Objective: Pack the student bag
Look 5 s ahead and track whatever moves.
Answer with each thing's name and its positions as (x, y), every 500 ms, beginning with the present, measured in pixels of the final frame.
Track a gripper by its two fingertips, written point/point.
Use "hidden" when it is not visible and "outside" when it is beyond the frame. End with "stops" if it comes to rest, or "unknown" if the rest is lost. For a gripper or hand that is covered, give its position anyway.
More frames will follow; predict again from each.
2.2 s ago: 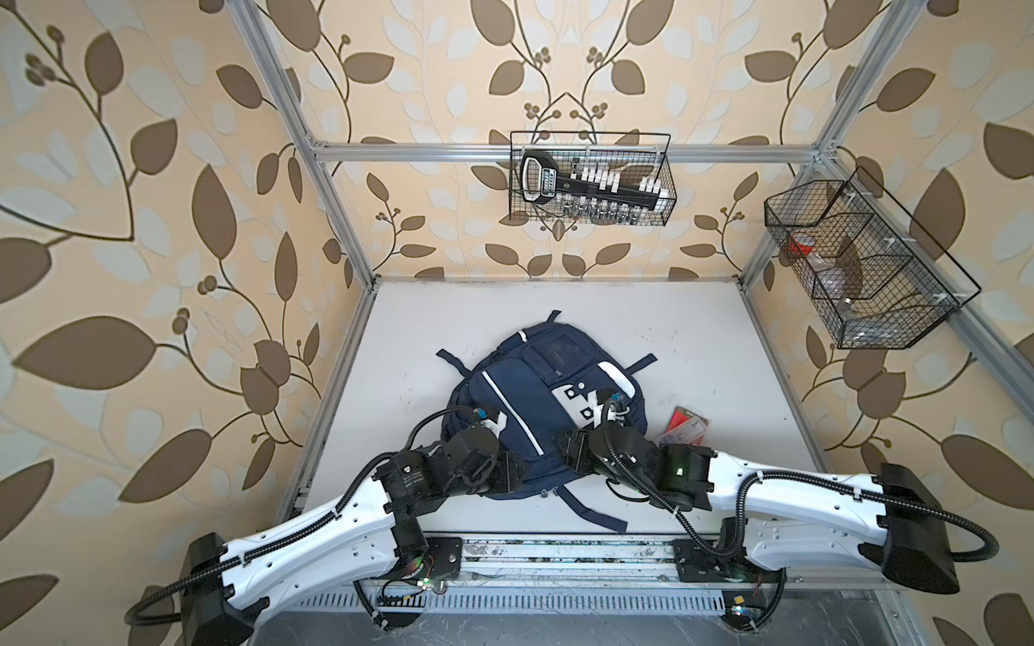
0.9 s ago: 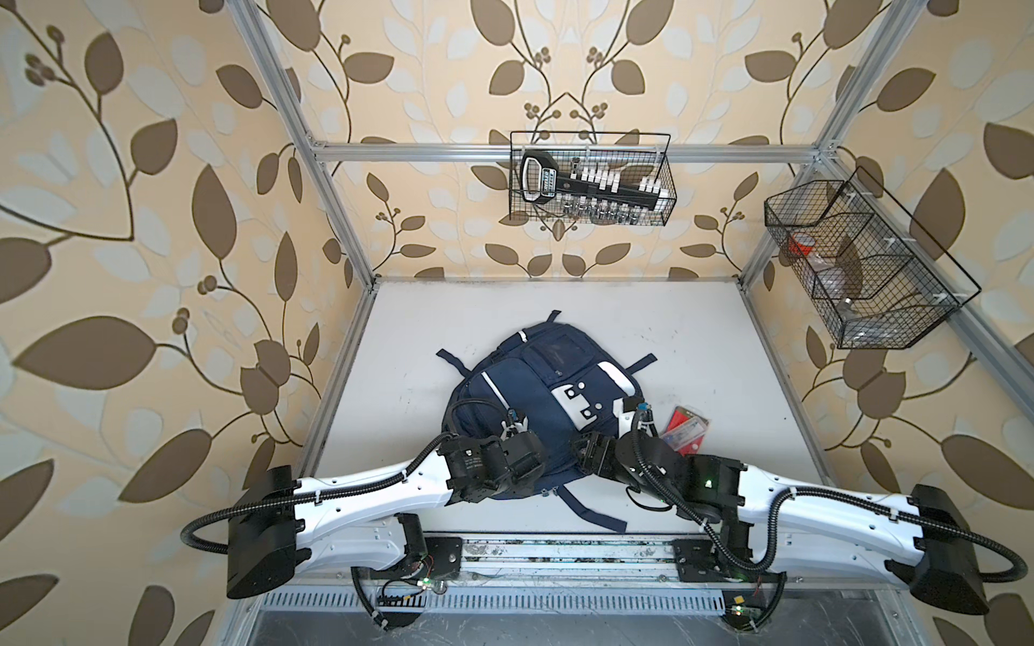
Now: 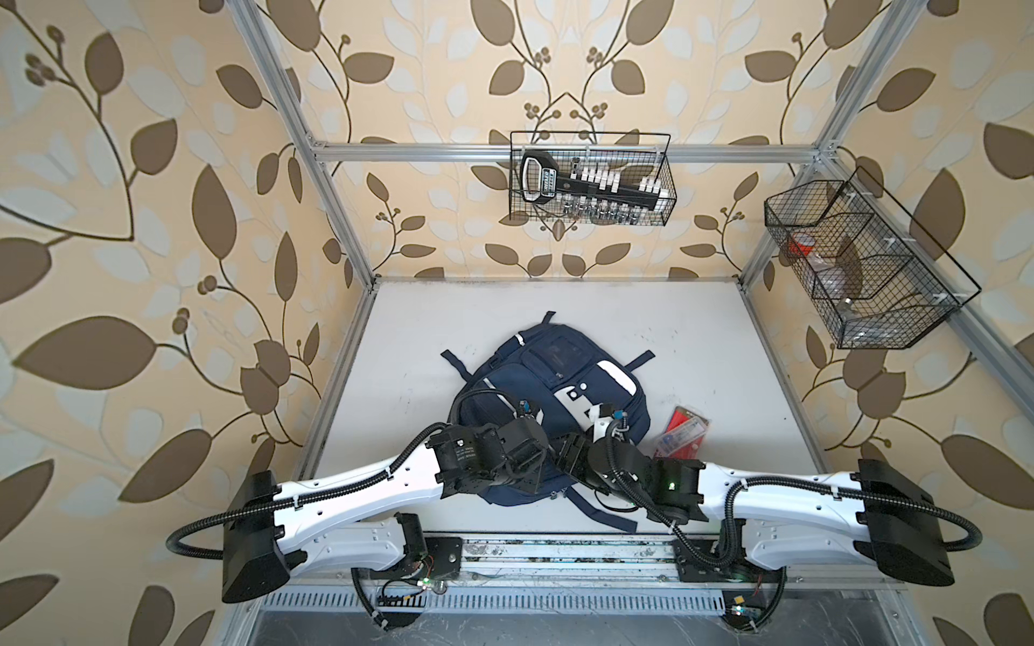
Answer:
robot's left gripper: (537, 469)/(538, 470) (539, 467)/(539, 468) (538, 467)/(539, 467) (522, 442)/(523, 442) (499, 423)/(500, 423) (488, 434)/(488, 434) (479, 432)/(498, 431) (529, 435)/(548, 448) (523, 417)/(553, 434) (511, 423)/(541, 430) (516, 431)/(544, 438)
robot's right gripper: (544, 444)/(562, 456) (559, 447)/(574, 457) (570, 439)/(570, 439) (623, 406)/(623, 407) (621, 407)/(621, 407) (606, 392)/(607, 392) (616, 375)/(631, 385) (635, 418)/(653, 428) (660, 431)/(695, 457) (686, 421)/(716, 447) (675, 425)/(700, 442)

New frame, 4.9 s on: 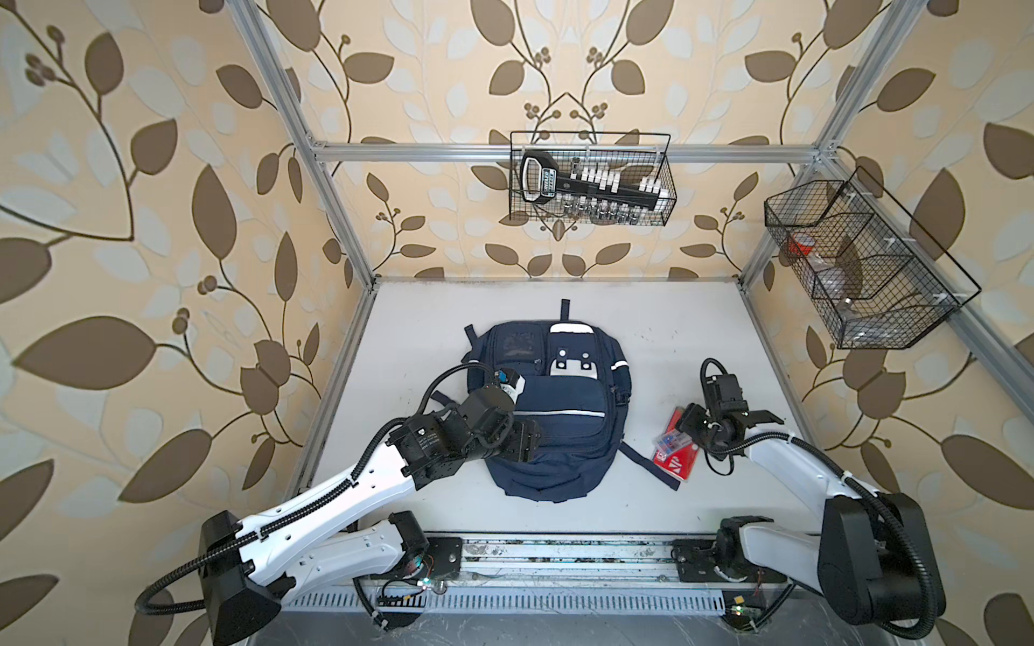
clear plastic stationery case: (675, 436) (672, 438) (668, 434) (665, 424) (660, 417) (656, 416) (652, 414) (651, 409) (597, 438) (579, 416) (565, 404)
robot's left gripper: (514, 429)/(543, 436) (509, 439)/(539, 446) (501, 423)/(540, 440) (511, 414)/(542, 442) (523, 418)/(539, 437) (534, 411)/(534, 412) (556, 391)/(556, 392) (565, 394)/(566, 395) stops
robot's right gripper: (680, 424)/(704, 442) (664, 420)/(687, 435) (663, 421)/(681, 432) (662, 410)/(673, 417) (657, 413)/(681, 427) (639, 409)/(664, 420) (647, 408)/(662, 414) (656, 391)/(671, 397) (586, 436)/(600, 439) (569, 400)/(588, 414) (591, 396)/(615, 412)

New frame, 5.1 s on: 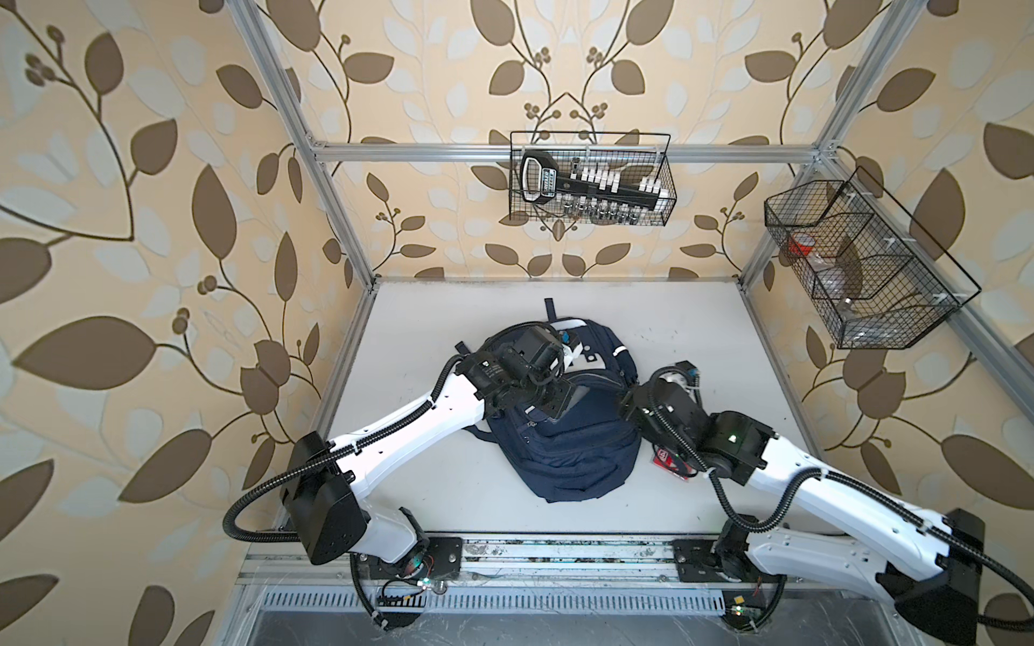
navy blue backpack: (562, 409) (562, 409) (549, 400) (543, 396) (543, 396) (543, 396) (541, 397) (541, 398) (541, 399) (542, 400) (549, 405)
clear plastic stationery case: (562, 402) (562, 402) (548, 391) (541, 388) (541, 388) (541, 388) (545, 389) hidden hidden hidden hidden
flat red packet: (680, 441) (680, 441) (677, 438) (684, 412) (647, 409) (577, 430) (570, 443) (579, 440) (586, 438) stops
robot's left gripper: (569, 397)/(570, 398) (555, 390)/(556, 390) (529, 371)/(530, 371) (536, 375)/(536, 375) (540, 377)/(541, 377) (541, 377)/(542, 377) (545, 384)/(545, 384) (526, 400)/(552, 420) (525, 417)/(550, 440) (529, 410)/(529, 411) (553, 415)/(554, 416)
robot's right gripper: (618, 397)/(643, 415) (687, 447)/(710, 466) (687, 448)/(691, 451) (696, 442)/(697, 442) (666, 404)/(667, 404) (596, 438)/(597, 438) (589, 451)/(590, 451) (600, 448)/(601, 448) (600, 444)/(601, 444) (601, 442)/(602, 442) (609, 444)/(609, 444)

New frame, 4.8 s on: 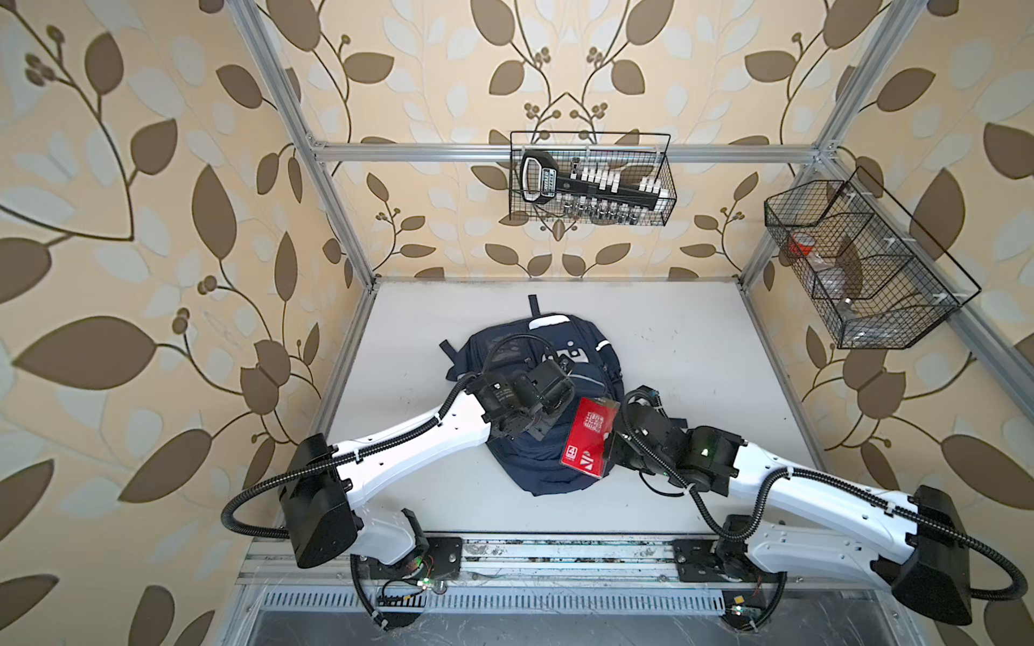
flat red packet: (591, 436) (582, 420) (578, 410) (577, 410) hidden hidden hidden hidden hidden hidden hidden
robot's left gripper: (540, 408)/(541, 409) (562, 420)/(563, 420) (561, 414)/(562, 415) (561, 415)/(564, 416) (526, 399)/(554, 408) (496, 438)/(523, 428) (530, 433)/(543, 422) (524, 434)/(539, 424) (538, 430)/(538, 429) stops
robot's right gripper: (606, 444)/(607, 444) (592, 421)/(593, 421) (565, 407)/(585, 420) (602, 427)/(617, 434) (591, 449)/(621, 451) (577, 444)/(606, 444) (543, 463)/(557, 461) (543, 463)/(556, 462) (533, 465)/(547, 465) (536, 454)/(550, 456) (542, 451)/(546, 452)

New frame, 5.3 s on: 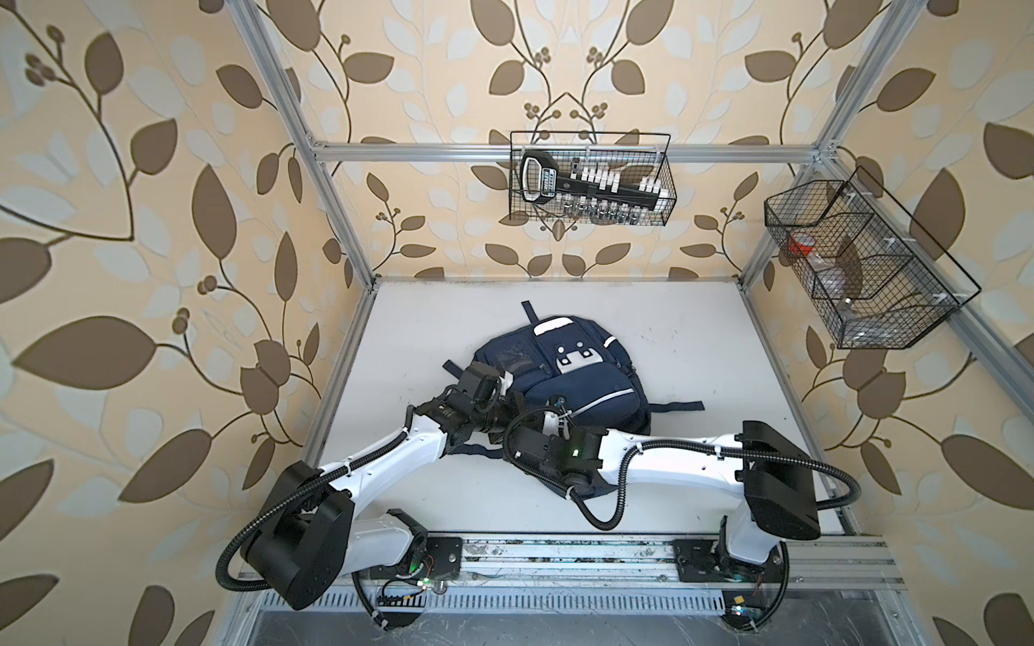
navy blue backpack: (562, 407) (562, 407) (559, 409) (550, 409) stops
robot's left gripper: (541, 422)/(541, 422) (540, 423)/(541, 422) (538, 425)/(539, 424) (532, 422)/(533, 421) (500, 408)/(501, 408) (470, 405)/(485, 390) (500, 452)/(517, 432) (511, 441)/(516, 435) (509, 427)/(510, 427) (492, 416)/(493, 415) (499, 445)/(514, 432)
robot's right gripper: (542, 451)/(543, 451) (541, 452)/(542, 452) (556, 458)/(557, 458) (581, 448)/(582, 448) (560, 452)/(561, 452) (546, 467)/(547, 467) (544, 463)/(545, 463) (544, 463)/(545, 463) (567, 456)/(568, 456) (588, 453)/(589, 453) (567, 459)/(568, 458)

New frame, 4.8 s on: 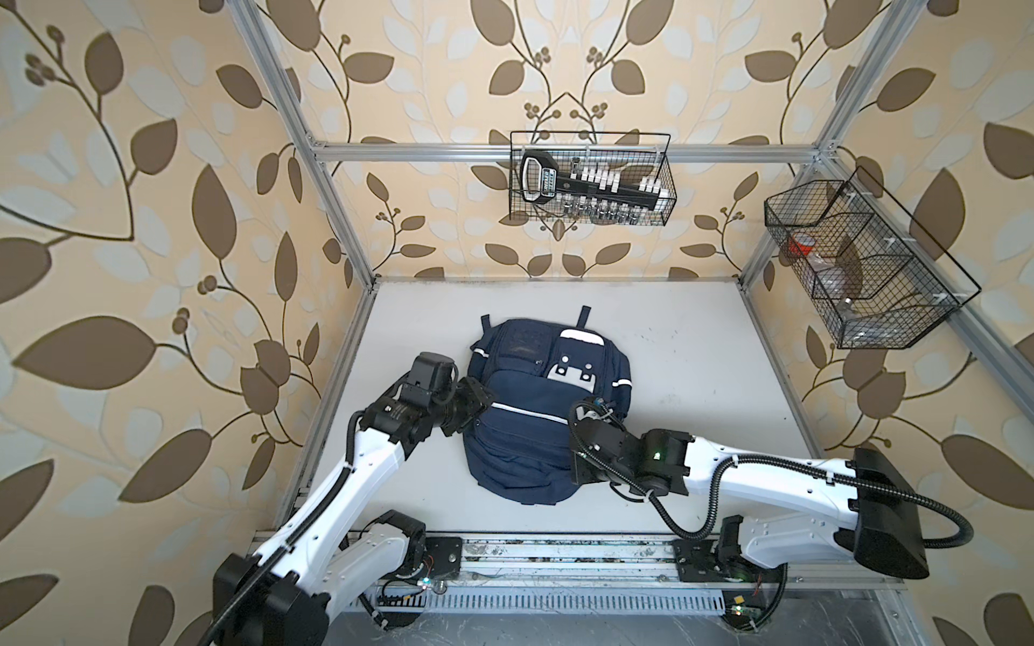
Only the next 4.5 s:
navy blue backpack: (543, 409) (543, 412) (543, 412) (544, 413) (545, 413) (547, 413) (551, 411) (557, 398) (556, 388) (556, 388)
robot's left gripper: (482, 410)/(496, 398) (516, 458)/(533, 444) (524, 455)/(540, 441) (533, 441)/(548, 428) (540, 437)/(540, 437) (545, 432)/(545, 432) (546, 431)/(546, 430) (548, 419)/(549, 418) (537, 422)/(547, 411) (494, 372)/(523, 358)
robot's right gripper: (574, 461)/(575, 461) (565, 462)/(565, 461) (564, 461)/(565, 461) (559, 464)/(560, 464) (563, 465)/(564, 465) (594, 449)/(594, 449) (602, 434)/(603, 434) (603, 424)/(603, 424) (598, 412)/(620, 413) (655, 388)/(693, 395)

